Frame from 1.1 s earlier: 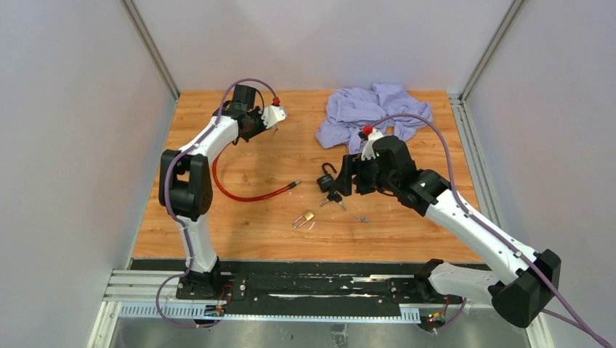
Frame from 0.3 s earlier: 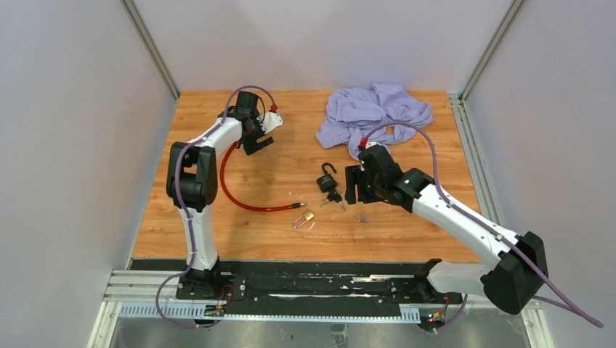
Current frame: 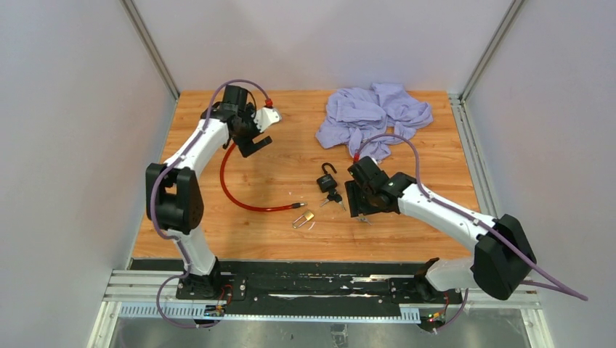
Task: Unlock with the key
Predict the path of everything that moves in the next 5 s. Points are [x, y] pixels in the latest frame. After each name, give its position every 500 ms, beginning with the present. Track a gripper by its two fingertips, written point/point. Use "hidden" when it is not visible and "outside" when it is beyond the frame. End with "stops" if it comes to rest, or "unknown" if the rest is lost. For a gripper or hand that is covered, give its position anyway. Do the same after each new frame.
small silver keys: [362, 219] [364, 220] [366, 221] hidden hidden hidden hidden hidden hidden [279, 222] [285, 227]
robot's left gripper: [241, 129]/[253, 151] [246, 145]/[258, 168] [247, 151]/[258, 175] [246, 149]/[257, 174] [250, 156]/[260, 180] [265, 184]/[262, 217] [279, 198]/[274, 224] [280, 211]/[278, 222] [280, 220]/[280, 220] [276, 217]/[276, 217] [282, 231]/[282, 232]
robot's right gripper: [353, 212]/[371, 209] [357, 219]/[368, 216] [357, 219]/[365, 216] [356, 222]/[358, 221] [351, 222]/[351, 222] [310, 211]/[310, 211] [285, 227]/[285, 227] [281, 224]/[281, 224] [280, 223]/[280, 223] [282, 225]/[282, 219] [288, 213]/[289, 205]

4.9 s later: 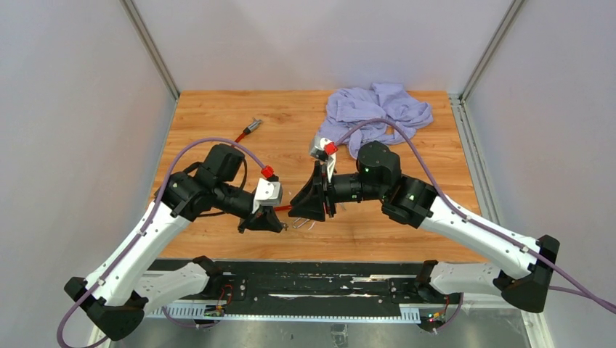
small silver keys: [285, 227] [285, 231] [284, 232] [283, 232] [283, 232] [286, 247] [277, 265] stops
robot's left gripper: [282, 230]/[282, 230] [282, 235]/[282, 235] [281, 236]/[281, 236] [281, 234]/[281, 234] [281, 233]/[281, 233] [282, 220]/[280, 234] [272, 217]/[273, 229] [255, 191]/[262, 212] [220, 157]/[243, 171] [225, 170]/[248, 177] [220, 168]/[245, 174]
robot's right gripper: [288, 213]/[289, 204] [282, 222]/[283, 217] [283, 224]/[284, 217] [283, 228]/[283, 222] [282, 227]/[282, 224] [288, 221]/[288, 221] [300, 210]/[302, 206] [309, 214]/[320, 203] [393, 164]/[417, 170] [424, 179]/[447, 190] [423, 178]/[447, 185]

